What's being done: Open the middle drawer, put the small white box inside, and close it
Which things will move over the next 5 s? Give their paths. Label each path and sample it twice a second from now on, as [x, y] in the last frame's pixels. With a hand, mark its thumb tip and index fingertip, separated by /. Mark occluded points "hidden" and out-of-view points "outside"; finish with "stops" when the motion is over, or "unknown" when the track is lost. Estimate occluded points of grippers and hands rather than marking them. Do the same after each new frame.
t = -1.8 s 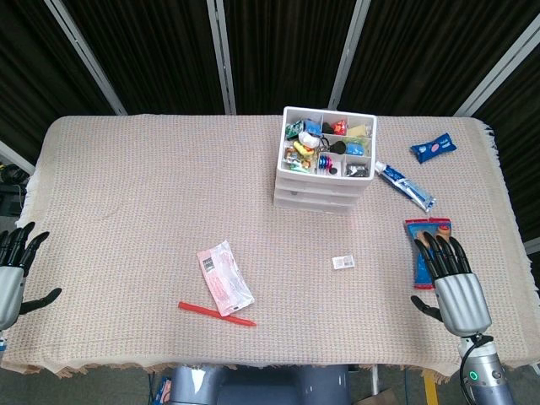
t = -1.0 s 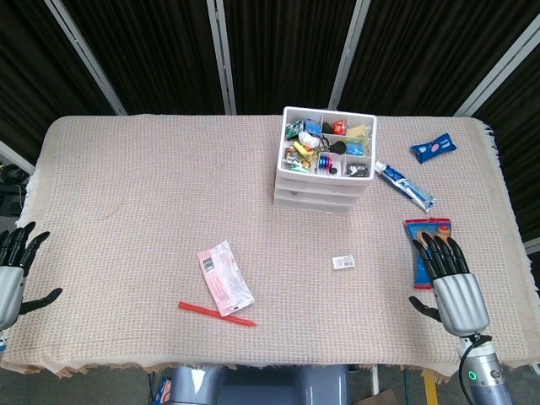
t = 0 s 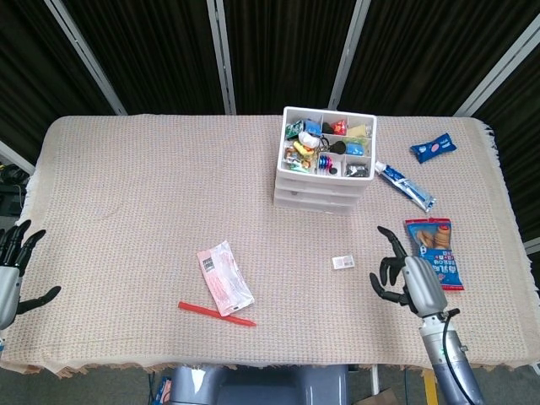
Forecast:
translucent plastic drawer: [321, 166] [321, 166] [321, 166] [321, 166] [321, 166] [320, 165] [318, 167] [316, 174] [314, 182] stops
white drawer cabinet with organizer top: [323, 160] [323, 160] [323, 160] [323, 160] [323, 160] [322, 159] [320, 160] [318, 165] [316, 170] stops
right robot hand: [372, 275]/[379, 228] [327, 254]/[332, 218] [307, 235]/[315, 205] [300, 221]/[310, 195] [301, 209]/[308, 190] [300, 201]/[305, 186] [298, 203]/[301, 189] [297, 214]/[299, 200] [302, 230]/[302, 213] [315, 235]/[317, 212] [331, 234]/[334, 208]

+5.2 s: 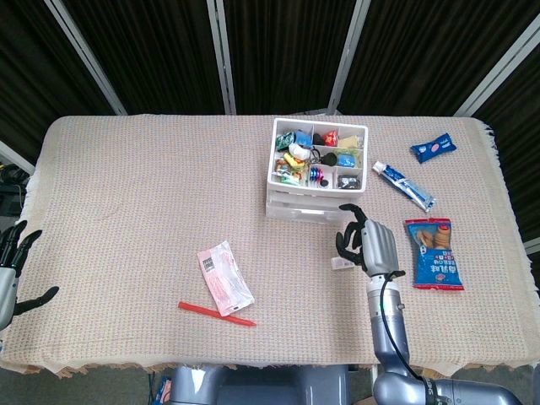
translucent plastic drawer: [314, 183] [314, 185] [315, 193] [313, 206] [313, 210] stops
right robot hand: [338, 234]/[340, 207] [344, 230]/[345, 207] [347, 236]/[346, 220] [347, 245]/[344, 229] [349, 252]/[356, 215] [368, 268]/[377, 225] [370, 292]/[372, 254] [344, 297]/[343, 265] [334, 288]/[334, 256] [336, 280]/[338, 249] [340, 274]/[341, 252]

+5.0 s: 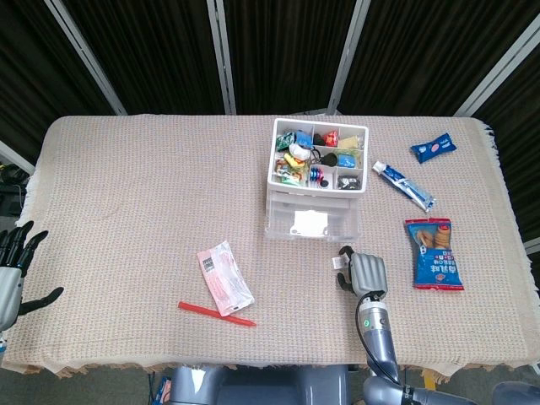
small white box: [343, 262] [344, 265] [349, 262] [377, 250] [373, 231] [343, 223] [329, 222] [327, 226] stops
right robot hand: [340, 274]/[341, 252] [337, 273]/[339, 257] [344, 270]/[346, 255] [370, 259]/[372, 242] [364, 241]/[367, 222] [335, 233]/[337, 214] [324, 232]/[325, 209] [326, 234]/[329, 201] [341, 254]/[337, 221] [355, 285]/[332, 259] [333, 291]/[309, 267]

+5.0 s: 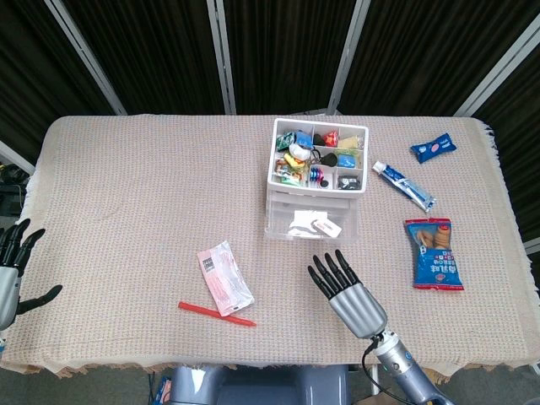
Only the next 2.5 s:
small white box: [327, 227] [330, 224] [329, 207] hidden hidden hidden
translucent plastic drawer: [313, 210] [315, 207] [314, 190] [315, 176] stops
right robot hand: [333, 291]/[309, 267] [326, 273]/[305, 250] [324, 255]/[305, 232] [327, 236]/[311, 213] [327, 235]/[311, 212] [356, 251]/[339, 222]

